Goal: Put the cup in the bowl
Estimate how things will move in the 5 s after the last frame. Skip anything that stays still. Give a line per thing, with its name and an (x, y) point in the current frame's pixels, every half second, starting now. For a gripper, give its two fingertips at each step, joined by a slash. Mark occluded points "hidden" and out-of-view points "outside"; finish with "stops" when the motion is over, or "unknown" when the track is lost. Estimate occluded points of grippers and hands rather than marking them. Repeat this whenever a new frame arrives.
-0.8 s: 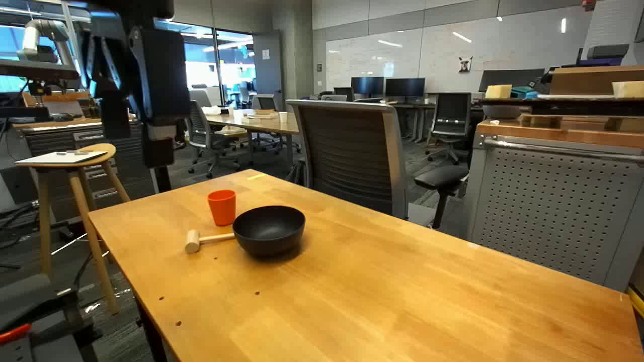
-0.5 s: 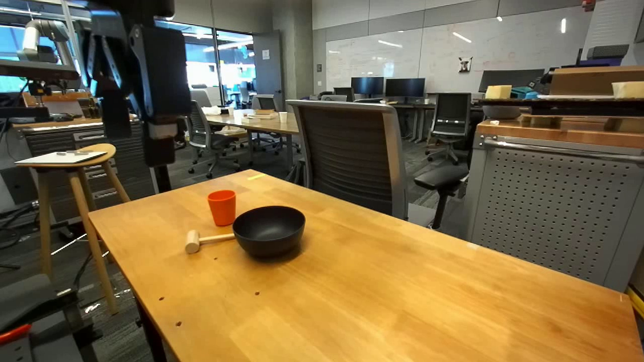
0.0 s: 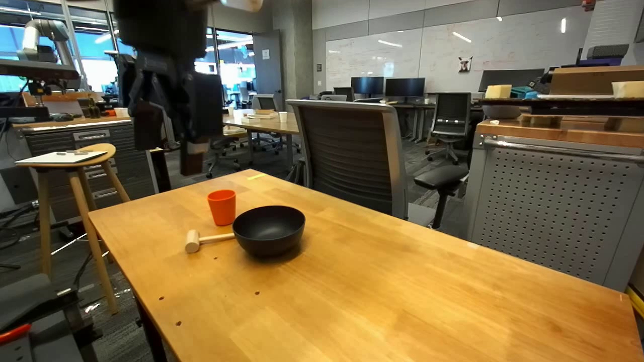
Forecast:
orange cup: (222, 207) (222, 207) (222, 207) (222, 207) (222, 207) (222, 207) (222, 208) (227, 206) (255, 191) (284, 192) (274, 218)
gripper: (188, 173)/(146, 151) (238, 185)/(195, 175) (266, 186)/(229, 181) (270, 187)/(238, 181) (262, 190)/(231, 182) (254, 209)/(224, 200) (243, 217)/(226, 211) (237, 213)/(236, 212) (272, 189)/(270, 188) (302, 197)/(300, 197) (287, 230)/(285, 229)

